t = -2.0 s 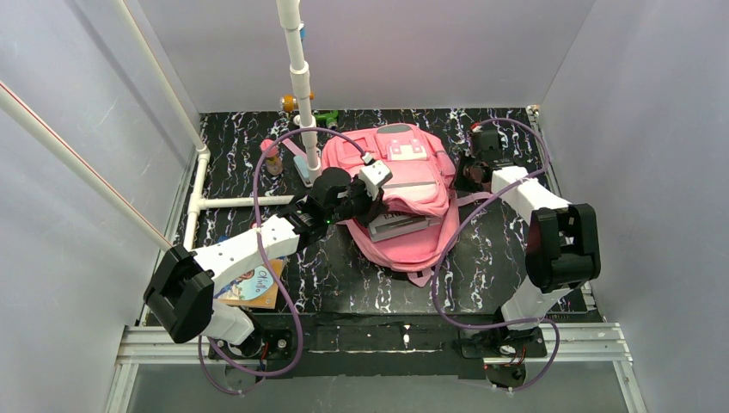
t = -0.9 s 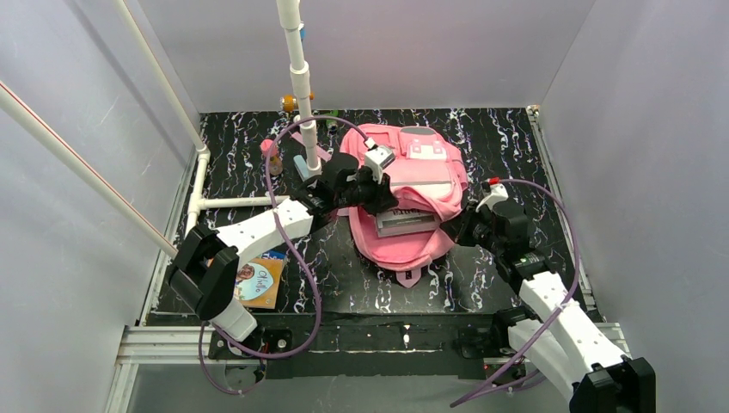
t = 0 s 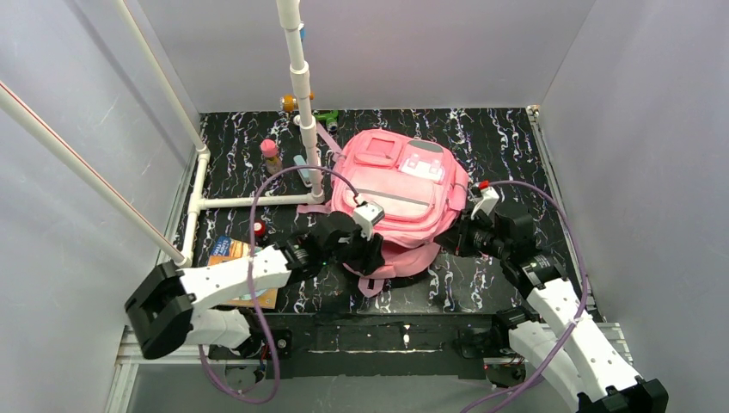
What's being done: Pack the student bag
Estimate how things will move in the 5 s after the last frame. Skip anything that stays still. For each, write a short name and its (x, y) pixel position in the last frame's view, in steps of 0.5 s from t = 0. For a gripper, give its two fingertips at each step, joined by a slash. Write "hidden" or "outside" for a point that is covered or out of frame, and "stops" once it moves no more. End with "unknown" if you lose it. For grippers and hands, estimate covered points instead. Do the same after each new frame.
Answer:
pink backpack: (399, 203) (419, 198) (432, 194) (434, 195) (444, 198) (447, 199) (444, 194) stops
robot's left gripper: (372, 250)/(383, 259) (406, 228)/(413, 232) (356, 212)/(374, 218) (365, 231)/(373, 230) (398, 246)/(401, 246) (389, 246)/(403, 255) (427, 265)/(441, 288) (416, 256)/(431, 273) (416, 251)/(428, 259) (415, 256)/(425, 259) (420, 247)/(436, 252)
robot's right gripper: (435, 237)/(435, 237) (431, 233)/(431, 233) (433, 237)/(433, 237) (432, 241)/(432, 241) (398, 248)/(398, 248) (448, 229)/(473, 234) (468, 237)/(488, 252) (451, 233)/(468, 247) (454, 234)/(454, 234) (457, 230)/(457, 230) (457, 226)/(457, 226)

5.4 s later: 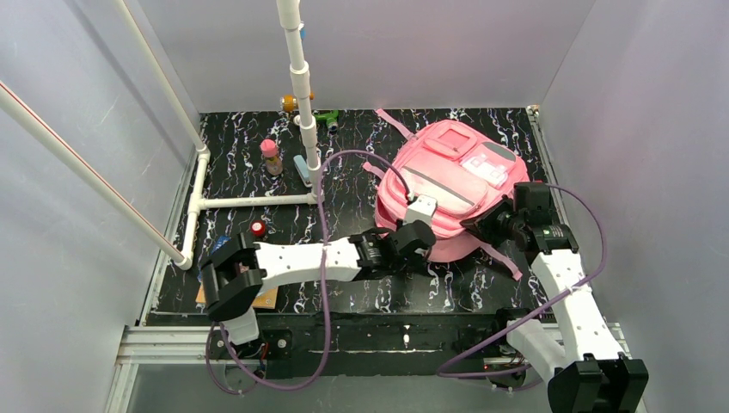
pink backpack: (451, 191) (441, 187) (431, 186) (426, 185) (427, 186) (429, 191) (432, 201) (434, 211) (433, 211) (433, 211) (423, 214)
robot's left gripper: (418, 243)/(421, 244) (384, 240)/(386, 241) (433, 244)/(435, 245) (443, 248)/(445, 249) (391, 240)/(393, 241) (365, 219)/(367, 219) (362, 218)/(371, 220) (363, 221)/(383, 225) (378, 239)/(397, 243) (353, 225)/(373, 229) (354, 217)/(376, 221)
robot's right gripper: (466, 225)/(466, 225) (470, 218)/(470, 218) (475, 201)/(501, 213) (458, 227)/(464, 234) (471, 232)/(471, 232) (474, 236)/(474, 236) (462, 263)/(466, 266) (469, 211)/(493, 221) (488, 186)/(505, 198) (486, 182)/(496, 192) (458, 201)/(467, 210)

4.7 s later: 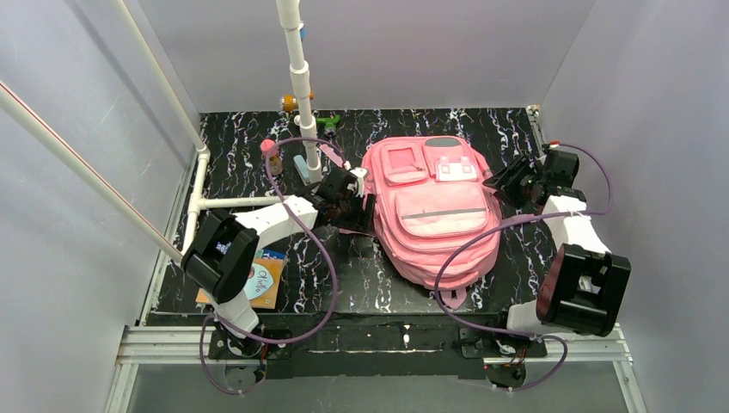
pink backpack: (433, 211) (418, 215) (404, 219) (400, 220) (400, 220) (400, 220) (400, 220) (400, 220) (410, 219) (419, 225) (428, 230)
robot's left gripper: (354, 225)/(373, 229) (354, 216)/(375, 220) (346, 218)/(368, 220) (343, 221)/(366, 223) (342, 220)/(364, 222) (343, 223)/(365, 223) (344, 223)/(365, 224) (343, 226)/(365, 226) (357, 227)/(376, 223) (366, 224)/(384, 220) (372, 238)/(388, 247)
robot's right gripper: (486, 182)/(496, 192) (454, 203)/(463, 212) (459, 206)/(466, 218) (459, 209)/(463, 222) (458, 222)/(458, 232) (455, 218)/(455, 225) (452, 218)/(451, 226) (454, 221)/(454, 221) (461, 217)/(461, 217) stops

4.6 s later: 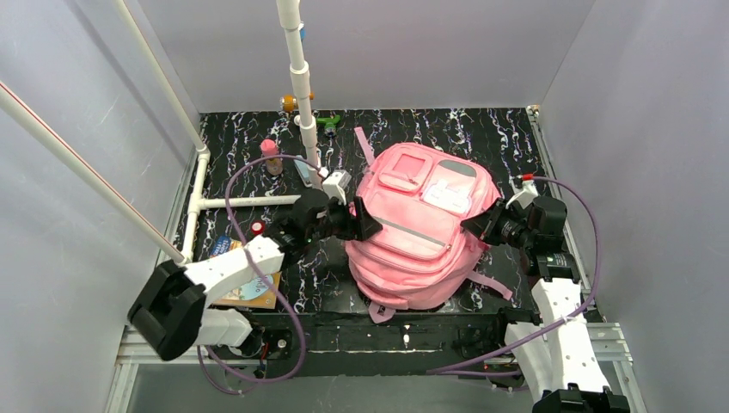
pink backpack: (420, 226) (429, 231) (420, 231) (416, 226) (418, 208) (420, 186) stops
robot's left gripper: (365, 224)/(383, 227) (380, 250)/(397, 259) (357, 226)/(385, 239) (399, 258)/(411, 275) (417, 220)/(433, 228) (408, 217)/(427, 224) (393, 224)/(413, 232) (387, 230)/(408, 238) (385, 231)/(405, 240) (376, 221)/(398, 227) (371, 217)/(393, 221)
robot's right gripper: (462, 221)/(462, 221) (469, 215)/(469, 215) (466, 218)/(466, 218) (462, 215)/(462, 215) (458, 218)/(458, 218) (477, 200)/(494, 208) (477, 189)/(488, 185) (467, 197)/(475, 192) (463, 202)/(472, 196) (460, 201)/(466, 197) (465, 197)/(466, 196)

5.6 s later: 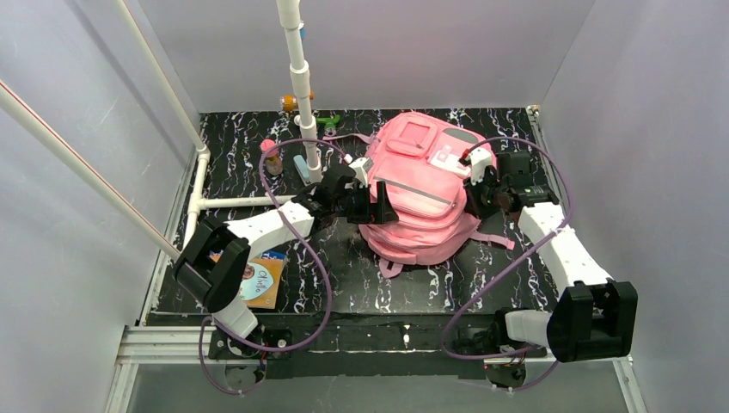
pink backpack: (425, 188) (427, 194) (435, 195) (456, 198) (476, 228) (474, 228) (474, 228) (474, 228) (476, 227) (476, 227) (467, 213)
robot's left gripper: (376, 218)/(398, 218) (379, 214)/(399, 214) (388, 234)/(405, 235) (397, 209)/(416, 208) (382, 211)/(405, 215) (388, 232)/(402, 246) (394, 231)/(404, 239) (405, 230)/(408, 232) (402, 233)/(404, 234) (400, 232)/(402, 234) (396, 229)/(398, 230)
robot's right gripper: (466, 208)/(468, 207) (465, 225)/(466, 225) (467, 223)/(469, 223) (450, 239)/(452, 239) (408, 235)/(410, 235) (403, 228)/(404, 228) (404, 224)/(404, 225) (405, 224)/(406, 225) (416, 221)/(436, 239) (448, 236)/(461, 264) (476, 227)/(487, 241)

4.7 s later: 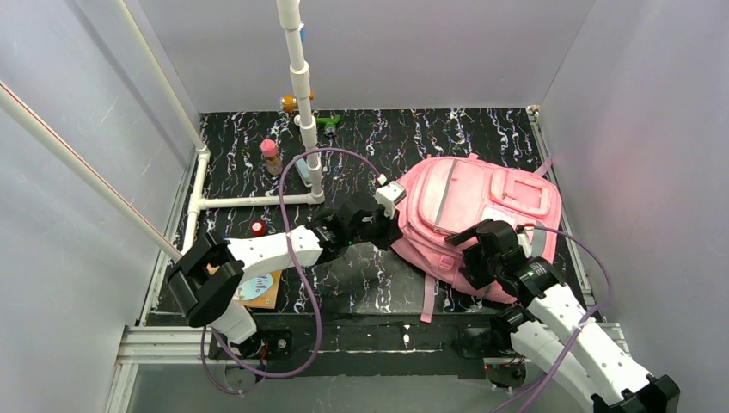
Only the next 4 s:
pink backpack: (476, 227) (460, 202) (454, 194) (451, 189) (453, 189) (453, 190) stops
robot's left gripper: (399, 232)/(401, 233) (399, 227)/(401, 229) (408, 227)/(410, 228) (411, 227)/(413, 228) (418, 231)/(420, 231) (422, 235)/(424, 235) (423, 237)/(425, 237) (423, 238)/(425, 238) (395, 221)/(397, 222)
robot's right gripper: (449, 240)/(462, 268) (484, 224)/(491, 231) (480, 203)/(499, 209) (441, 212)/(454, 223) (444, 217)/(449, 228) (448, 217)/(451, 230) (449, 214)/(452, 227) (447, 221)/(447, 222) (462, 230)/(462, 230)

